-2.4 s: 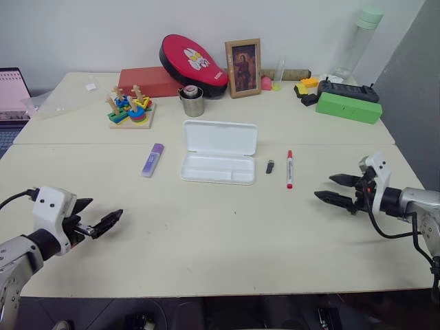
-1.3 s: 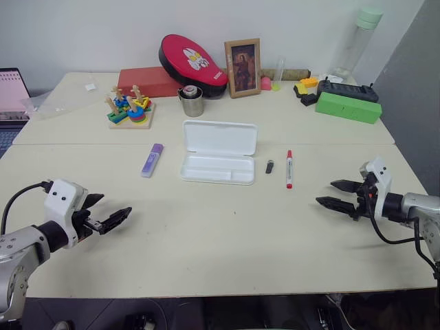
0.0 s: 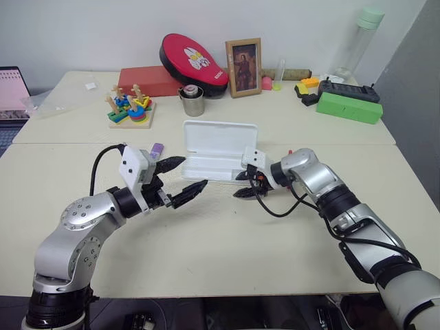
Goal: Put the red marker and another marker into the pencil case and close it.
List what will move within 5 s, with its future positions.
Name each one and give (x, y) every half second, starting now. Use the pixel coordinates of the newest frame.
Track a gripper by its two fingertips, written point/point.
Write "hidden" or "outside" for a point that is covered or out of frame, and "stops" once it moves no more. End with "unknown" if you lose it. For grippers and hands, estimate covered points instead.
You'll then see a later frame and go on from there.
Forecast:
white pencil case: (219, 153) (222, 154) (209, 178) (207, 183) stops
red marker: (289, 169) (289, 169) (289, 169) (289, 169) (289, 169) (289, 169) (301, 160) (215, 162) (199, 184) (200, 192) (199, 190)
left gripper: (186, 158)/(208, 181) (186, 153)/(208, 176) (185, 163)/(205, 187) (210, 161)/(227, 188) (243, 147)/(257, 178) (252, 144)/(265, 175) (251, 141)/(264, 172) (166, 168)/(188, 192) (145, 175)/(171, 196) (139, 170)/(168, 187) (137, 164)/(164, 171)
right gripper: (235, 178)/(233, 195) (235, 182)/(234, 186) (227, 206)/(226, 210) (236, 191)/(234, 211) (288, 175)/(266, 185) (296, 179)/(281, 182) (307, 172)/(300, 174) (236, 163)/(234, 171) (217, 180)/(217, 188) (217, 146)/(212, 166) (222, 49)/(202, 86)

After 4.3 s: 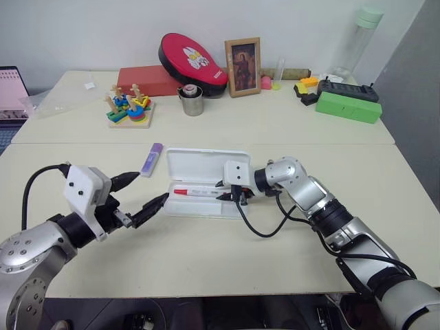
purple highlighter: (153, 160) (153, 160) (153, 160) (156, 160) (180, 151) (197, 167) (189, 205) (191, 205) stops
left gripper: (140, 173)/(169, 194) (138, 167)/(166, 178) (139, 162)/(165, 167) (147, 163)/(163, 167) (172, 152)/(181, 162) (189, 164)/(192, 179) (184, 198)/(182, 212) (188, 193)/(186, 213) (206, 162)/(211, 190) (227, 119)/(244, 147) (221, 121)/(237, 150)
right gripper: (215, 185)/(216, 198) (220, 88)/(206, 118) (222, 55)/(203, 95) (219, 84)/(205, 124) (240, 110)/(230, 147) (263, 141)/(255, 176) (262, 154)/(254, 190) (267, 156)/(256, 187) (279, 158)/(260, 175) (281, 166)/(263, 171) (278, 160)/(270, 163)

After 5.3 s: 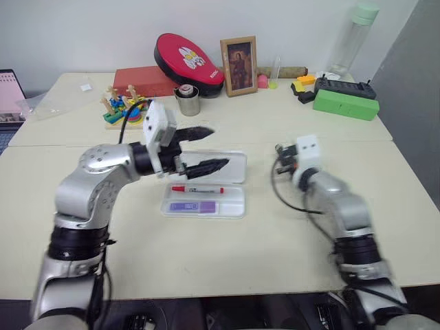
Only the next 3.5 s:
white pencil case: (203, 184) (203, 184) (203, 184) (203, 184) (203, 184) (201, 199) (200, 201) (200, 204)
small black USB drive: (280, 151) (236, 210) (231, 208) (230, 208) (230, 208) (230, 208) hidden hidden
left gripper: (214, 131)/(229, 161) (191, 172)/(195, 206) (193, 174)/(198, 208) (191, 173)/(199, 206) (139, 148)/(163, 172) (133, 148)/(157, 173) (122, 157)/(147, 176) (111, 165)/(137, 179)
right gripper: (285, 151)/(278, 154) (238, 207)/(236, 212) (232, 202)/(231, 211) (230, 183)/(225, 209) (220, 123)/(212, 131) (205, 171)/(203, 174) (238, 163)/(234, 171) (272, 155)/(265, 168)

